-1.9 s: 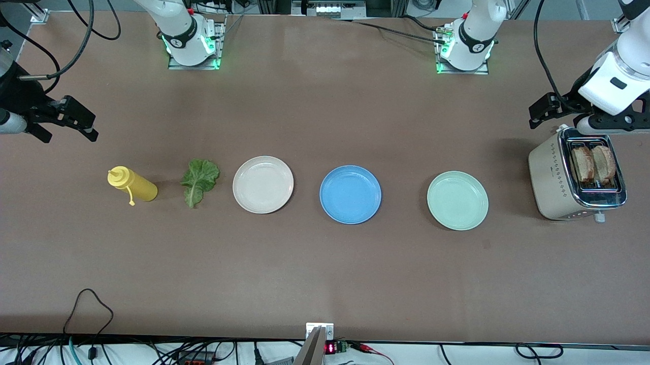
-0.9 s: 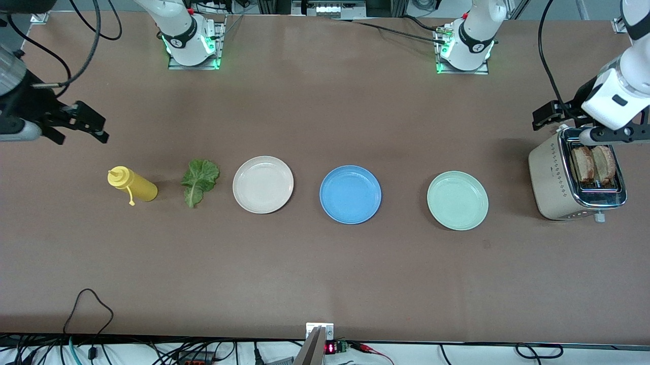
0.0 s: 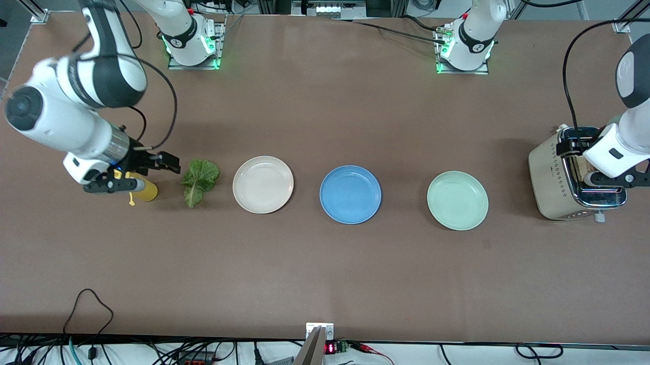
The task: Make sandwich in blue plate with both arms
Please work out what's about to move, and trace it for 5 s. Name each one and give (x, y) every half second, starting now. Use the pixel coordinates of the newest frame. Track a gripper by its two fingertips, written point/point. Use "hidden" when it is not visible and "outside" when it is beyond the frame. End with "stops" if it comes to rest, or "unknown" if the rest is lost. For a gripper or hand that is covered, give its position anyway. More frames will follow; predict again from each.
green lettuce leaf: (200, 180) (200, 180) (200, 180) (198, 181) (196, 181) (186, 177) (182, 164) (199, 163) (227, 163) (252, 166) (275, 169)
slice of bread: hidden hidden hidden hidden (611, 151) (574, 159) (495, 166) (424, 166) (390, 189) (367, 198) (353, 196)
robot's left gripper: (565, 151)/(608, 151) (570, 169)/(610, 169) (571, 162)/(602, 161) (583, 154)/(587, 154) (621, 136)/(625, 136) (584, 142)/(589, 143) (501, 154)/(505, 155) (431, 159)/(433, 160) (400, 187)/(401, 188) (376, 189)/(377, 190) (362, 188)/(362, 189)
robot's right gripper: (146, 172)/(176, 170) (163, 194)/(191, 192) (174, 203)/(200, 200) (184, 202)/(198, 201) (189, 204)/(190, 204) (179, 200)/(180, 200) (182, 188)/(183, 187) (201, 187)/(202, 186) (226, 185)/(227, 184) (253, 190)/(254, 189) (278, 194)/(279, 193)

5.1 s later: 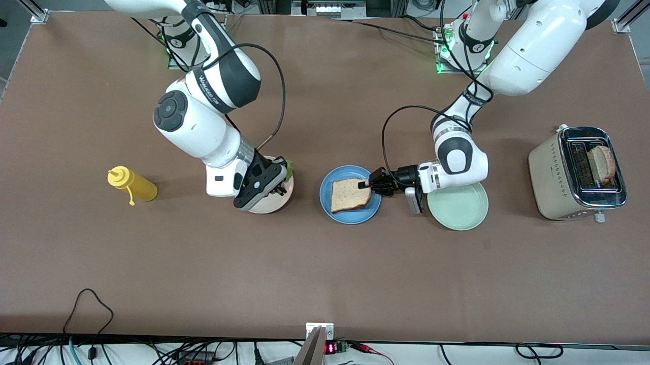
green lettuce leaf: (280, 170) hidden hidden hidden hidden (356, 195) stops
robot's left gripper: (360, 187)/(361, 188) (355, 180)/(356, 183) (375, 171)/(384, 187) (424, 159)/(433, 180) (448, 156)/(462, 176) (470, 147)/(495, 164) (500, 127)/(538, 136) (527, 135)/(568, 138) (525, 121)/(565, 125) stops
robot's right gripper: (281, 194)/(282, 193) (304, 187)/(305, 186) (326, 197)/(327, 196) (351, 200)/(352, 199) (361, 198)/(362, 197) (354, 209)/(365, 197) (312, 209)/(336, 187) (233, 204)/(264, 185) (158, 198)/(194, 185) (103, 190)/(133, 167) (77, 193)/(93, 163)

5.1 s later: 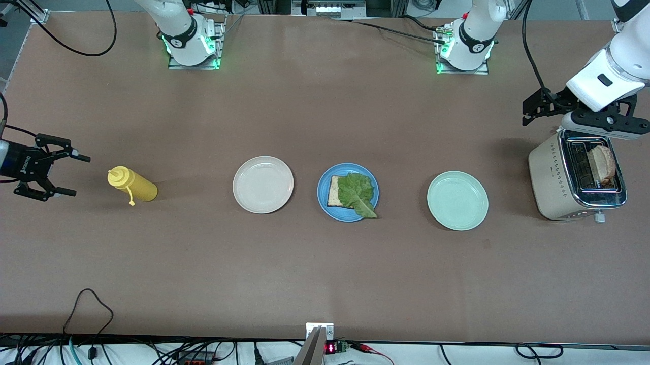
yellow mustard bottle: (133, 184) (133, 184) (133, 184) (134, 184) (135, 185) (142, 190) (162, 200) (192, 215) (234, 218) (266, 208) (264, 206)
robot's right gripper: (77, 192)/(91, 161) (93, 191)/(100, 160) (101, 191)/(109, 162) (116, 197)/(124, 170) (131, 201)/(138, 174) (140, 197)/(144, 179) (167, 208)/(168, 190) (200, 227)/(202, 208) (236, 230)/(238, 212) (270, 219)/(272, 203) (272, 217)/(274, 202)

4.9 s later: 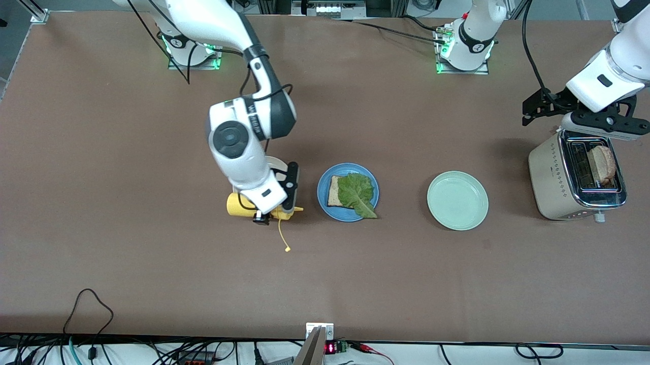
yellow mustard bottle: (260, 207) (279, 201) (295, 196) (298, 197) (285, 201) (236, 210) (185, 210) (163, 202) (172, 199) stops
robot's right gripper: (269, 218)/(271, 203) (286, 212)/(287, 197) (300, 208)/(299, 195) (301, 209)/(301, 196) (292, 214)/(293, 200) (237, 224)/(241, 206) (187, 222)/(191, 203) (169, 211)/(172, 193) (176, 207)/(177, 191) stops

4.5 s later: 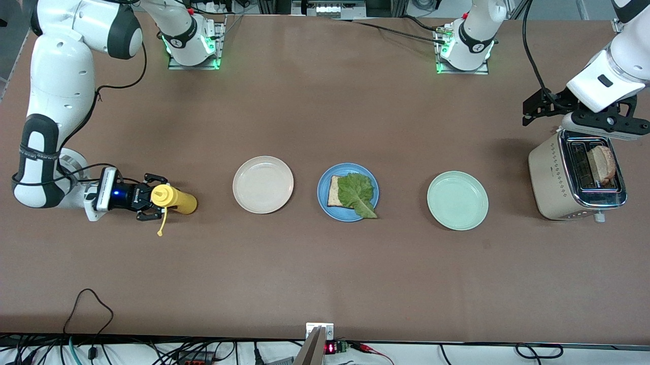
robot's left gripper: (526, 122)/(567, 128) (526, 122)/(567, 128) (526, 122)/(567, 128) (526, 122)/(567, 128) (530, 124)/(570, 129) (529, 124)/(570, 129) (525, 126)/(565, 132) (526, 134)/(566, 139) (540, 141)/(578, 144) (597, 155)/(637, 157) (602, 164)/(640, 167)
robot's right gripper: (177, 206)/(180, 191) (176, 208)/(179, 189) (144, 209)/(148, 181) (97, 201)/(103, 170) (90, 205)/(102, 173) (94, 196)/(115, 168) (101, 196)/(128, 175) (85, 173)/(122, 159) (82, 147)/(121, 140) (74, 147)/(115, 141) (69, 142)/(110, 140)

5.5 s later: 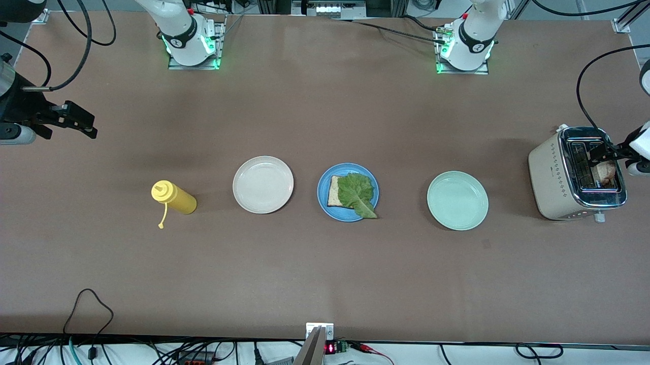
slice of bread: (600, 164) (601, 164) (609, 159) (601, 147) (511, 140) (432, 140) (386, 164) (359, 177) (351, 181) (350, 186) (350, 187)
robot's left gripper: (596, 160)/(632, 161) (597, 156)/(611, 157) (617, 149)/(622, 149) (632, 135)/(637, 136) (534, 127)/(537, 129) (434, 129)/(437, 131) (391, 157)/(393, 157) (368, 176)/(369, 176) (362, 177)/(363, 178) (363, 178)/(365, 181) (371, 179)/(379, 193)
robot's right gripper: (52, 136)/(93, 135) (48, 136)/(90, 136) (47, 136)/(89, 135) (42, 135)/(84, 135) (42, 136)/(84, 135) (42, 135)/(84, 135) (28, 132)/(72, 132) (15, 130)/(60, 131) (16, 131)/(61, 132) stops

